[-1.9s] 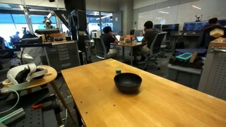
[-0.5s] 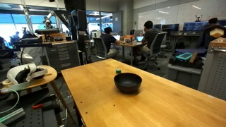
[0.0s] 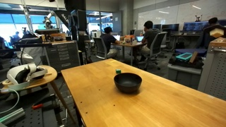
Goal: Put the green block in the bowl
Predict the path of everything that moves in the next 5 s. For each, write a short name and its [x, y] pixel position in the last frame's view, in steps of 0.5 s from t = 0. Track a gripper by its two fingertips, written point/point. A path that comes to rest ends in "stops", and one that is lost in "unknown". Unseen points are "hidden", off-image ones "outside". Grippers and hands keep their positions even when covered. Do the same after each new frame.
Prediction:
gripper: [81, 41]/[75, 41] [86, 40]/[79, 40] [97, 38]/[89, 38] [109, 35]/[101, 37] [116, 43]/[108, 43] [121, 47]/[115, 46] [124, 53]/[120, 51] [121, 58]/[119, 55] [121, 61]/[118, 58] [121, 65]/[119, 61] [120, 67]/[118, 64]

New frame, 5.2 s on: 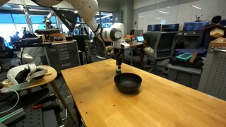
green block: [118, 72] [118, 72] [119, 72] [120, 70] [122, 67] [125, 63] [125, 61] [125, 61] [126, 63] [127, 65] [129, 66]
gripper: [120, 69]/[118, 65] [119, 72]/[117, 68] [118, 73]/[116, 71] [118, 72]/[117, 70] [120, 68]/[119, 67] [124, 65]/[123, 63] [124, 62]/[123, 61] [122, 62]/[121, 61] [124, 67]/[124, 65] [123, 68]/[122, 66] [127, 67]/[126, 64]

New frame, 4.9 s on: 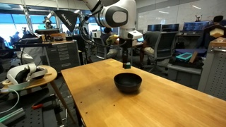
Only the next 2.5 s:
green block: [127, 66] [132, 68] [130, 76] [128, 84] stops
gripper: [125, 68]/[125, 65] [131, 70]/[131, 67] [128, 77]/[129, 74] [126, 80]/[128, 73] [127, 77]/[129, 70] [123, 69]/[125, 63]

